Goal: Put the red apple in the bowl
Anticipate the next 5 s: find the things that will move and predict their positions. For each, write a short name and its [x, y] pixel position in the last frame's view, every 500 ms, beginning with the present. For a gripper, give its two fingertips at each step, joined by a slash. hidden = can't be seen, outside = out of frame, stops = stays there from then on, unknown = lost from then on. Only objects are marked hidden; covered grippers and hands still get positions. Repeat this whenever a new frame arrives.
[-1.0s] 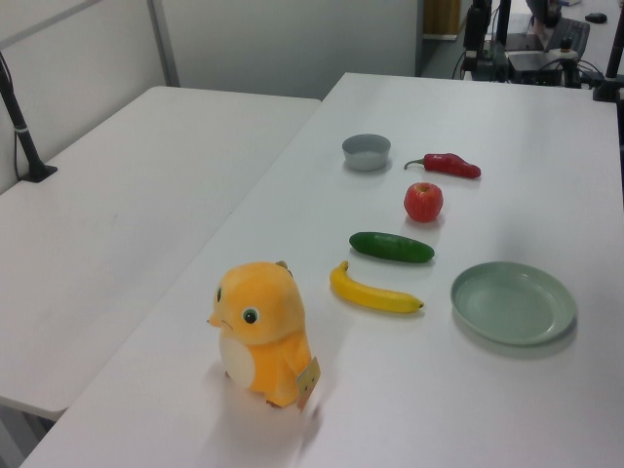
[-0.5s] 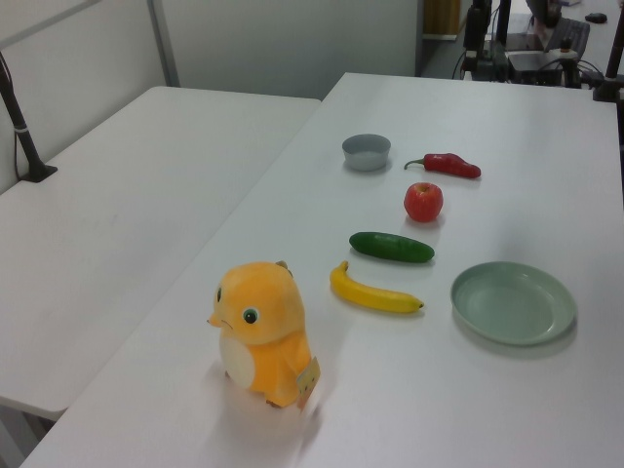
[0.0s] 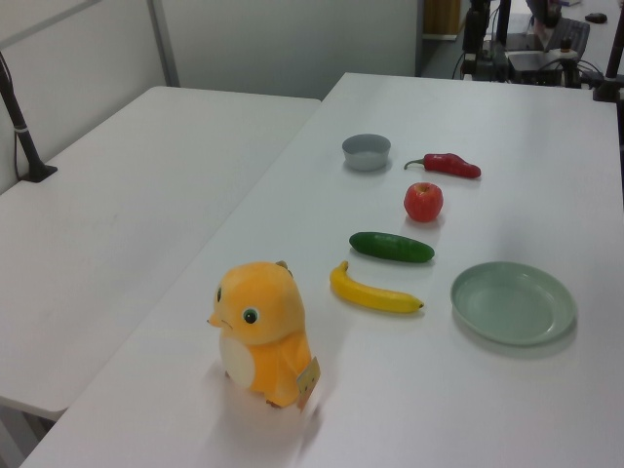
red apple: [423, 202] [423, 202] [423, 202] [423, 202] [423, 202] [423, 202] [423, 202] [423, 202] [422, 201] [422, 192] [416, 165]
gripper: [474, 59]/[468, 74] [472, 63]/[467, 78] [469, 76]/[463, 91] [444, 120]/[440, 138] [437, 150]/[432, 169] [428, 168]/[422, 189] [427, 181]/[421, 202] [427, 190]/[422, 213] [426, 195]/[422, 213] [425, 193]/[421, 212] [423, 154]/[416, 171]

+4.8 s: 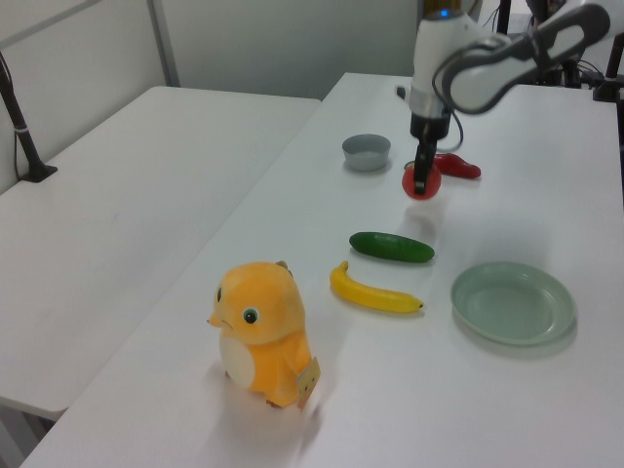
red apple: [421, 180] [408, 140] [394, 117] [377, 122] [366, 130] [366, 138] [367, 143] [366, 146] stops
gripper: [425, 174]/[420, 192] [413, 135]/[405, 151] [400, 111]/[392, 126] [382, 117]/[373, 132] [370, 126]/[360, 141] [371, 133]/[361, 148] [372, 139]/[362, 154] [374, 135]/[362, 154] [370, 124]/[358, 142] [397, 71]/[385, 87] [471, 30]/[462, 41]

